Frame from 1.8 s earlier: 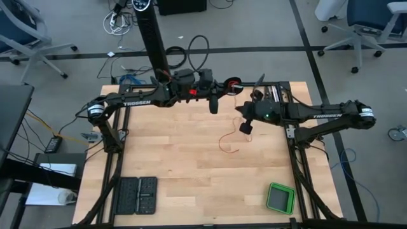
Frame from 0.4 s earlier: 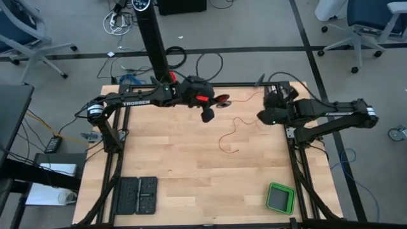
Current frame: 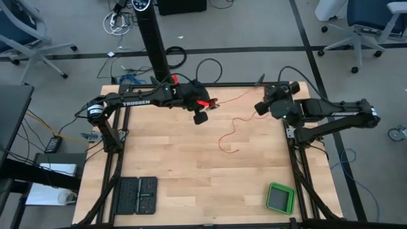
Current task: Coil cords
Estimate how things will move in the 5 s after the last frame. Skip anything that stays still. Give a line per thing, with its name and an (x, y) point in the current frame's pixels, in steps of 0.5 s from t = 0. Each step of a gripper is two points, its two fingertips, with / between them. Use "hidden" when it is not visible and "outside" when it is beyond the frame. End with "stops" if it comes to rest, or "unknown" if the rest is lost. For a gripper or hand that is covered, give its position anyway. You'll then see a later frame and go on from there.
spool of red wire: (211, 104) (212, 101) (218, 105) (226, 101) (227, 97) (229, 93) (231, 89) (228, 92) (225, 95) (224, 96) (230, 90)
loose red wire: (239, 118) (233, 116) (229, 127) (228, 124) (230, 124) (231, 125) stops
robot's left gripper: (206, 104)/(206, 104) (206, 102)/(206, 102) (213, 108)/(213, 108) (223, 104)/(223, 104) (228, 96)/(228, 97) (229, 89)/(229, 89) (227, 92)/(227, 93) (213, 103)/(213, 103) (216, 102)/(216, 102) (218, 96)/(219, 96) (227, 87)/(227, 88)
robot's right gripper: (266, 86)/(266, 86) (243, 86)/(243, 86) (224, 97)/(224, 97) (224, 99)/(224, 99) (224, 102)/(224, 102) (231, 112)/(231, 112) (251, 108)/(251, 108) (258, 84)/(258, 84) (234, 86)/(234, 86) (227, 96)/(227, 96) (229, 103)/(229, 103)

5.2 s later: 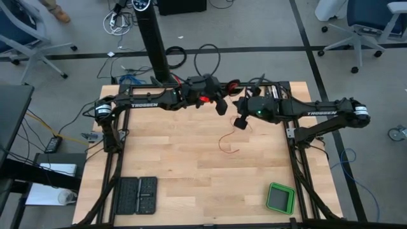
spool of red wire: (233, 88) (229, 92) (226, 96) (225, 100) (226, 106) (226, 116) (226, 117) (226, 117) (225, 117) (222, 116) (220, 115)
robot's left gripper: (232, 90)/(232, 90) (225, 100)/(225, 100) (222, 98)/(223, 98) (221, 97)/(221, 97) (221, 101)/(221, 101) (220, 112)/(220, 112) (220, 112)/(220, 112) (222, 112)/(222, 112) (220, 113)/(220, 113) (211, 116)/(211, 116) (208, 110)/(208, 110)
robot's right gripper: (234, 102)/(234, 102) (246, 87)/(246, 87) (239, 89)/(240, 88) (244, 111)/(246, 106) (242, 117)/(245, 113) (245, 115)/(247, 111) (241, 126)/(241, 123) (238, 125)/(238, 123) (239, 122)/(239, 122) (242, 105)/(242, 105) (235, 111)/(235, 111)

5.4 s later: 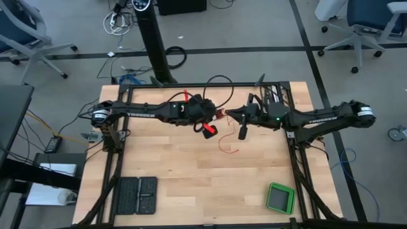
spool of red wire: (218, 114) (219, 109) (223, 103) (232, 100) (234, 100) (234, 100) (234, 100) (235, 98) (234, 98) (225, 103) (217, 108)
loose red wire: (228, 132) (229, 131) (229, 129) (229, 130) (230, 131) (230, 131) (230, 132) (230, 131) (231, 129) (236, 124) (241, 119)
robot's left gripper: (213, 114)/(213, 114) (213, 112)/(213, 112) (220, 105)/(220, 105) (232, 104)/(232, 104) (233, 104)/(233, 104) (233, 103)/(233, 103) (233, 104)/(233, 104) (233, 103)/(233, 103) (235, 101)/(235, 101) (234, 105)/(234, 105) (217, 114)/(217, 114)
robot's right gripper: (225, 111)/(225, 111) (226, 103)/(226, 103) (222, 104)/(222, 104) (224, 105)/(224, 105) (227, 115)/(227, 115) (239, 112)/(240, 111) (239, 125)/(241, 121) (241, 122)/(243, 118) (239, 120)/(240, 117) (246, 113)/(246, 113) (255, 94)/(255, 94)

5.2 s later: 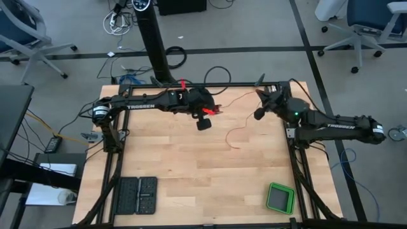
spool of red wire: (214, 109) (212, 104) (217, 104) (222, 106) (229, 99) (235, 91) (239, 94) (240, 89) (235, 84) (229, 94) (223, 96)
loose red wire: (243, 117) (240, 116) (235, 107) (237, 96) (237, 105) (238, 113) (238, 119) (239, 118) (239, 118) (243, 112) (239, 103)
robot's left gripper: (210, 109)/(210, 109) (207, 105)/(207, 105) (212, 107)/(212, 107) (217, 107)/(217, 107) (228, 93)/(228, 94) (239, 86)/(240, 86) (243, 98)/(243, 98) (243, 92)/(243, 92) (231, 83)/(231, 83) (229, 94)/(229, 94) (220, 100)/(220, 100)
robot's right gripper: (256, 90)/(256, 90) (244, 91)/(244, 91) (241, 80)/(241, 80) (233, 81)/(233, 81) (225, 95)/(225, 95) (229, 108)/(229, 108) (229, 106)/(229, 106) (233, 106)/(233, 104) (238, 106)/(240, 102) (257, 88)/(257, 88) (253, 72)/(253, 72)

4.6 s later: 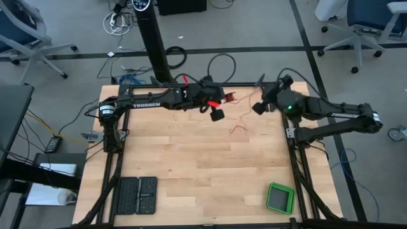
spool of red wire: (228, 97) (221, 96) (215, 92) (215, 89) (226, 89) (235, 90) (237, 90) (244, 90) (249, 92) (253, 94) (255, 95)
loose red wire: (244, 110) (238, 101) (230, 100) (227, 106) (229, 123) (239, 114) (242, 116) (244, 116) stops
robot's left gripper: (224, 96)/(224, 96) (217, 96)/(217, 96) (208, 87)/(208, 87) (209, 86)/(209, 86) (223, 86)/(224, 86) (232, 89)/(233, 89) (232, 86)/(232, 86) (241, 87)/(241, 87) (247, 93)/(247, 94) (252, 91)/(252, 91) (253, 93)/(254, 94)
robot's right gripper: (259, 84)/(259, 83) (249, 73)/(249, 73) (231, 88)/(231, 88) (228, 94)/(228, 94) (243, 95)/(243, 95) (241, 111)/(243, 106) (256, 127)/(259, 119) (250, 118)/(254, 111) (249, 114)/(253, 109) (244, 118)/(246, 113) (242, 121)/(244, 117)

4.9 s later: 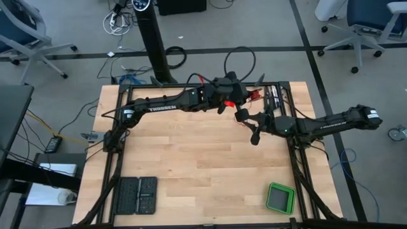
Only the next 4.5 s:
spool of red wire: (254, 95) (256, 97) (255, 97) (255, 96) (252, 96) (244, 96) (237, 96) (235, 97) (242, 98) (249, 99)
loose red wire: (245, 118) (248, 117) (248, 117) (247, 117) (247, 116) (249, 113) (251, 109) (250, 110) (247, 118) (243, 125)
robot's left gripper: (253, 93)/(253, 93) (254, 95)/(254, 95) (252, 95)/(252, 95) (253, 93)/(253, 94) (253, 94)/(253, 94) (246, 100)/(246, 100) (231, 101)/(231, 101) (229, 97)/(229, 97) (244, 105)/(244, 105) (252, 104)/(252, 104)
robot's right gripper: (242, 121)/(244, 116) (244, 117)/(247, 113) (244, 121)/(246, 116) (244, 121)/(246, 117) (245, 118)/(245, 118) (258, 103)/(258, 103) (265, 91)/(265, 91) (247, 97)/(247, 97) (238, 103)/(238, 103) (238, 113)/(238, 112)

